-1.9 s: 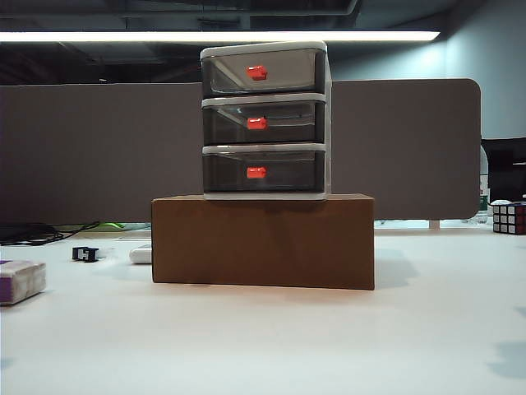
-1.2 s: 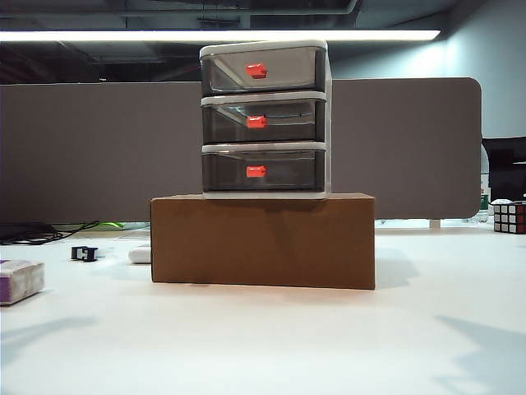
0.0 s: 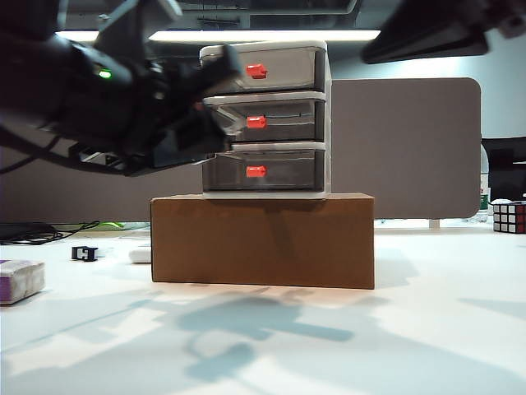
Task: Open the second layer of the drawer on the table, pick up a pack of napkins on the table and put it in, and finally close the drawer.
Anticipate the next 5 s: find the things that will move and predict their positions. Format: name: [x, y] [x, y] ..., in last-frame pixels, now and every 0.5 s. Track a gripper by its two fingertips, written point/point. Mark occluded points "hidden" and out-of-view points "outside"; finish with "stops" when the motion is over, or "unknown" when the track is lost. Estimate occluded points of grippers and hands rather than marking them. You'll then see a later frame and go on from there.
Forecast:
translucent second drawer with red handle: [265, 123] [265, 123] [265, 123] [265, 123] [265, 123] [265, 123] [265, 123] [265, 123] [268, 123] [273, 119] [276, 115]
robot's left gripper: [213, 153]/[231, 145] [237, 128]/[268, 123] [234, 136]/[263, 132] [243, 126]/[273, 122] [241, 129]/[270, 126] [243, 120]/[273, 117] [243, 126]/[272, 124] [243, 126]/[272, 124] [258, 124]/[266, 124] [264, 121]/[270, 120] [265, 110]/[272, 110]
robot's right gripper: [362, 57]/[362, 57] [306, 61]/[306, 61] [307, 53]/[307, 53] [307, 52]/[307, 52] [303, 66]/[303, 66] [302, 63]/[302, 63] [298, 49]/[298, 49] [281, 56]/[281, 56] [283, 66]/[283, 66] [289, 74]/[289, 74] [290, 74]/[290, 74]

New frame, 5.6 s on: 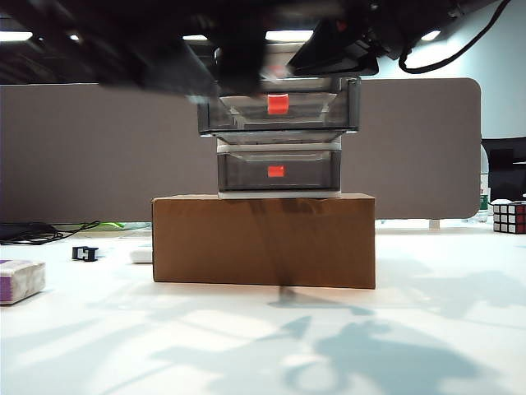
purple and white napkin pack: [16, 282] [16, 282] [16, 282] [17, 281] [19, 270] [21, 276] [29, 276] [58, 215] [139, 32] [265, 41] [286, 61]
robot's left gripper: [216, 95]/[269, 92] [25, 75]/[45, 72] outside/[1, 236] outside outside outside/[1, 293] [10, 276]/[15, 298] [18, 270]/[24, 277] [126, 43]/[134, 49] [253, 44]/[260, 51] [275, 66]/[283, 74]
robot's right gripper: [291, 75]/[291, 75] [287, 73]/[287, 73] [284, 78]/[284, 78] [286, 94]/[286, 94] [286, 95]/[286, 95] [286, 95]/[286, 95] [286, 95]/[286, 95] [286, 95]/[286, 95] [301, 32]/[301, 32] outside outside

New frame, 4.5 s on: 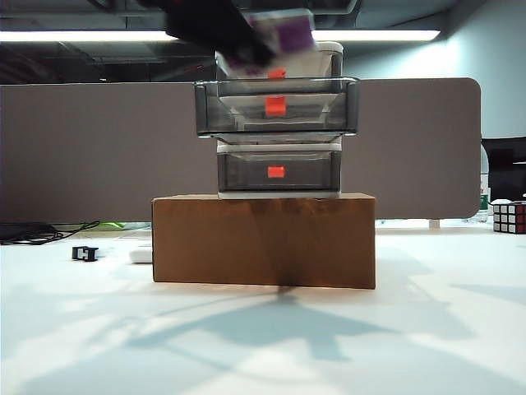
purple and white napkin pack: [270, 41] [287, 62] [288, 86] [288, 103] [283, 111] [282, 112] [281, 112] [278, 115] [279, 117] [280, 121] [281, 125]
translucent second drawer with red handle: [278, 111] [277, 111] [276, 111] [276, 111] [276, 111] [276, 111] [275, 111] [272, 113] [274, 116] [277, 120] [278, 122]
robot's left gripper: [255, 46]/[262, 54] [275, 66]/[283, 74] [277, 91]/[284, 98] [269, 83]/[283, 96] [225, 29]/[241, 33] [212, 22]/[213, 18] [238, 78]/[241, 76] [238, 84]/[240, 82] [229, 95]/[232, 93] [240, 110]/[243, 110] [250, 120]/[253, 120]
robot's right gripper: outside outside outside outside outside outside [274, 30]/[274, 30] [272, 61]/[272, 61] [276, 62]/[276, 62] [277, 62]/[277, 62] [287, 66]/[287, 66]

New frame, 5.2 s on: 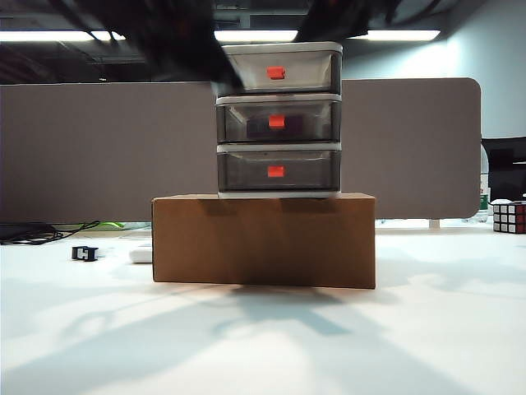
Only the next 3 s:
robot's left gripper: [240, 94]/[242, 93] outside [10, 89]/[14, 87] [11, 122]/[15, 120] outside outside outside
robot's right gripper: [292, 51]/[292, 51] outside [501, 67]/[501, 67] [508, 133]/[508, 133] outside outside outside

